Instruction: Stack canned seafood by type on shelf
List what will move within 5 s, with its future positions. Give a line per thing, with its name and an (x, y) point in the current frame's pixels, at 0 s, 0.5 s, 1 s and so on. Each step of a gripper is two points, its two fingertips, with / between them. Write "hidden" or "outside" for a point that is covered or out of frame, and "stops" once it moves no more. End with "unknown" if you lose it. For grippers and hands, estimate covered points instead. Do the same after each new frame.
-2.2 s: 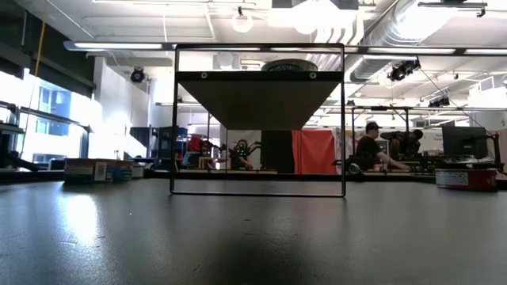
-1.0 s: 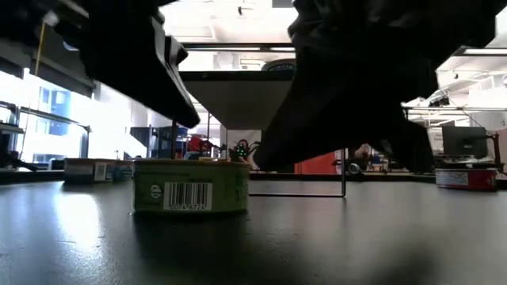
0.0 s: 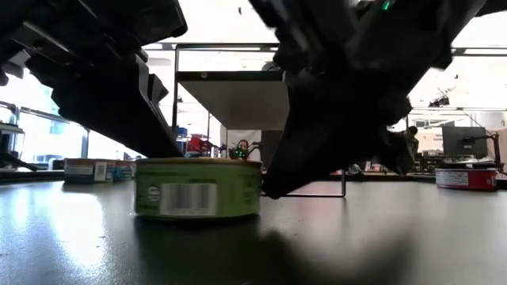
green tuna can: (198, 189) (190, 190) (181, 190) (172, 190) (163, 190) (139, 164) (101, 143) (75, 144) (76, 144) (95, 145) (104, 59)
left gripper: (177, 162)/(185, 158) (155, 159)/(163, 154) (132, 156)/(141, 151) (122, 155)/(131, 150) (131, 158)/(139, 152) (107, 169)/(115, 164) (75, 172)/(85, 167) (55, 154)/(66, 150) (44, 139)/(54, 135) outside outside
right gripper: (273, 197)/(264, 190) (274, 196)/(265, 189) (275, 195)/(266, 188) (265, 190)/(257, 183) (240, 179)/(233, 172) (205, 133)/(199, 126) (181, 82)/(176, 75) (208, 51)/(203, 44) (179, 55)/(166, 32) (119, 121)/(113, 94) (113, 60)/(116, 52)

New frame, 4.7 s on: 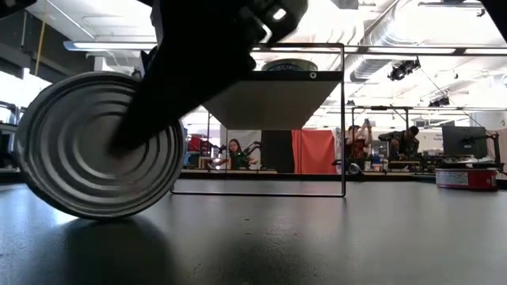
green tuna can: (101, 145) (107, 2) (267, 17) (284, 62) (285, 67) (286, 71) hidden hidden hidden hidden hidden
right gripper: (116, 150)/(119, 131) (111, 0)/(115, 0) (271, 17)/(269, 11) (288, 60)/(285, 57) (289, 66)/(287, 62) (290, 69)/(288, 64) (292, 67)/(290, 64) (296, 65)/(293, 65) (300, 62)/(297, 65) stops

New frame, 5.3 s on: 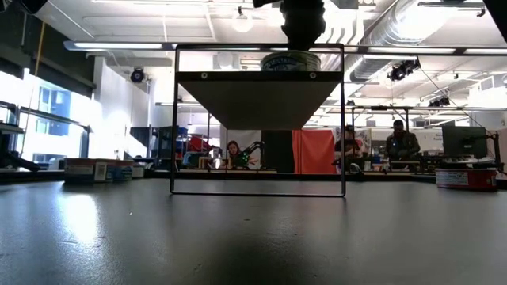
right gripper: (299, 59)/(298, 63) (293, 57)/(293, 62) (289, 19)/(287, 15) (299, 55)/(300, 54) (299, 57)/(300, 55) (294, 57)/(296, 55) (294, 59)/(296, 57) (293, 61)/(295, 60) (291, 59)/(293, 57) (292, 52)/(295, 50) (302, 41)/(305, 38)

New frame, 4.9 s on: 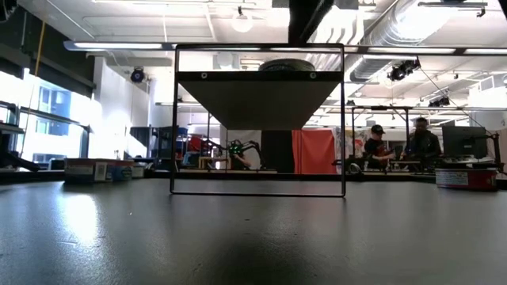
red seafood can: (466, 179) (466, 179) (466, 179) (464, 179) (462, 179) (460, 180) (421, 186) (383, 192) (353, 196) stops
right gripper: (294, 47)/(298, 44) (333, 17)/(336, 14) outside outside outside (437, 173)/(434, 169) (379, 145)/(374, 140) (322, 118)/(314, 111) (319, 95)/(311, 89) (425, 168)/(414, 161) (468, 209)/(456, 202)

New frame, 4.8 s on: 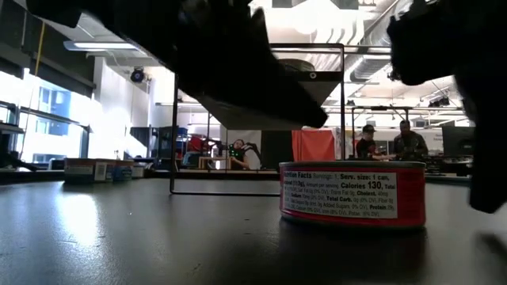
red seafood can: (353, 196) (353, 196) (337, 193) (315, 150) (277, 145) (274, 146) (273, 146) (274, 146) (274, 144) hidden (233, 10)
left gripper: (318, 127)/(326, 118) (303, 162)/(309, 156) (295, 167)/(302, 162) (266, 167)/(273, 160) (213, 171)/(221, 165) (177, 120)/(184, 115) outside outside outside outside outside
right gripper: (489, 212)/(475, 205) (436, 204)/(428, 197) (420, 192)/(412, 186) (385, 111)/(375, 104) (329, 92)/(321, 84) outside (273, 59)/(269, 52) (326, 123)/(247, 62) (303, 150)/(252, 127) outside (240, 8)/(230, 8)

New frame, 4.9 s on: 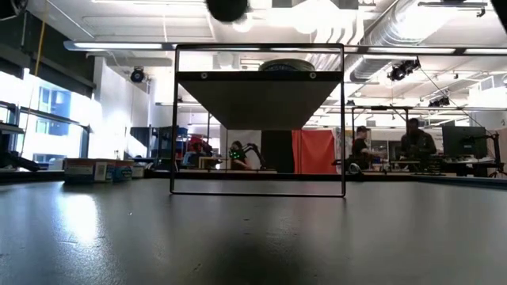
red seafood can: (227, 2) (258, 42) (277, 67) (278, 70) (279, 71) (279, 71) (279, 71) hidden hidden hidden hidden
right gripper: (234, 0)/(223, 0) (263, 41)/(258, 39) (281, 66)/(280, 62) (283, 69)/(282, 65) (284, 70)/(282, 66) (284, 70)/(282, 66) (284, 70)/(282, 66) (286, 74)/(285, 76) (286, 73)/(286, 77) (285, 72)/(286, 75) (280, 66)/(282, 65)

